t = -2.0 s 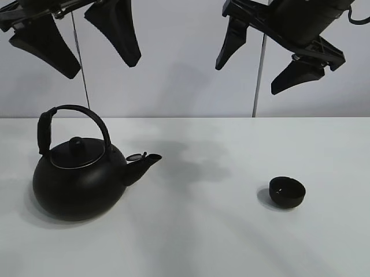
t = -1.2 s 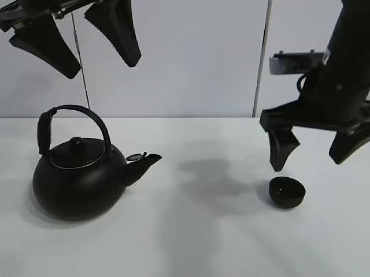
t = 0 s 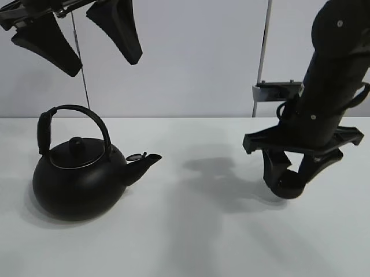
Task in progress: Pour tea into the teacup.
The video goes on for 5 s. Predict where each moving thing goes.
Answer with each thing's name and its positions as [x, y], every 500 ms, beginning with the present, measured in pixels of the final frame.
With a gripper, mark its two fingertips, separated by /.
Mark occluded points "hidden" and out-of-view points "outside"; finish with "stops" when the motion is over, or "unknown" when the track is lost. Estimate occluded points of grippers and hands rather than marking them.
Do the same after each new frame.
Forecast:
small black teacup: [287, 184] [226, 162] [201, 179] [201, 184] stops
right gripper: [270, 187]/[301, 182] [209, 166]/[241, 159] [184, 184]/[214, 175] [185, 190]/[215, 181] [185, 190]/[216, 181] [185, 190]/[216, 181] [184, 189]/[214, 180] [182, 189]/[215, 179] [184, 172]/[231, 162] [212, 112]/[269, 112] [231, 91]/[290, 96]

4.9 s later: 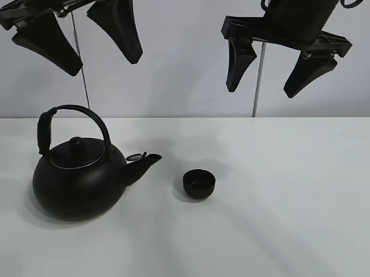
black teapot: [84, 172] [84, 172] [84, 172] [84, 172] [84, 172] [84, 172] [84, 172] [84, 172] [84, 172] [84, 172] [99, 158]
left gripper: [76, 73]/[136, 61] [76, 73]/[136, 61] [76, 73]/[136, 61] [50, 71]/[109, 70] [12, 65]/[65, 70] [12, 101]/[48, 99] [23, 116]/[56, 116] [35, 131]/[65, 134] [54, 129]/[74, 131] [63, 132]/[70, 154] [83, 118]/[87, 142]
right gripper: [231, 91]/[290, 96] [230, 89]/[290, 96] [229, 87]/[288, 94] [219, 67]/[275, 77] [210, 40]/[262, 53] [208, 33]/[260, 47] stops

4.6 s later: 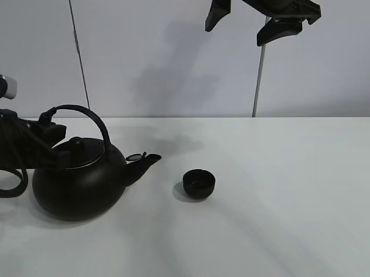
black teapot: [84, 172] [101, 156] [119, 140] [128, 135] [131, 138] [130, 142] [130, 144] [134, 138] [133, 141] stops
left gripper: [64, 133]/[69, 158] [85, 116]/[90, 140] [106, 100]/[111, 123] [119, 93]/[123, 117] [123, 97]/[127, 122] [125, 101]/[128, 125] [126, 102]/[130, 128] [132, 97]/[135, 123] [133, 100]/[135, 127] [135, 101]/[136, 130] [135, 101]/[136, 130]

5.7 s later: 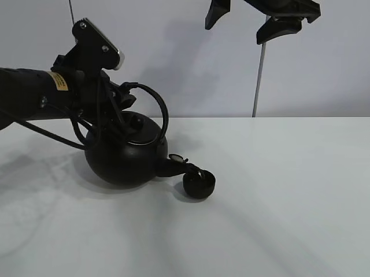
black teapot: [132, 142] [130, 129] [128, 116] [105, 122] [81, 142] [80, 164] [81, 168] [82, 170] stops
left gripper: [135, 101]/[136, 130] [126, 89]/[129, 115] [117, 77]/[122, 100] [86, 83]/[93, 105] [56, 102]/[64, 124] [58, 123]/[64, 146] [60, 127]/[66, 150] [61, 129]/[69, 151] [65, 119]/[78, 137] [45, 120]/[68, 121] [20, 102]/[56, 103]

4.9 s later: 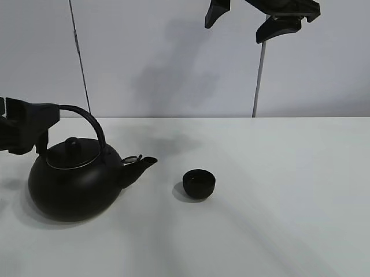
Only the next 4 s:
left gripper: [24, 114]/[58, 113] [16, 64]/[62, 67] [50, 33]/[107, 21] [74, 61]/[128, 44] [76, 63]/[130, 43] [77, 64]/[132, 43] [73, 68]/[128, 49] [61, 88]/[117, 74] [61, 88]/[118, 75]
right gripper: [207, 28]/[258, 42] [206, 28]/[258, 44] [203, 33]/[256, 54] [199, 47]/[255, 75] [203, 53]/[260, 79] [206, 58]/[264, 82] stops

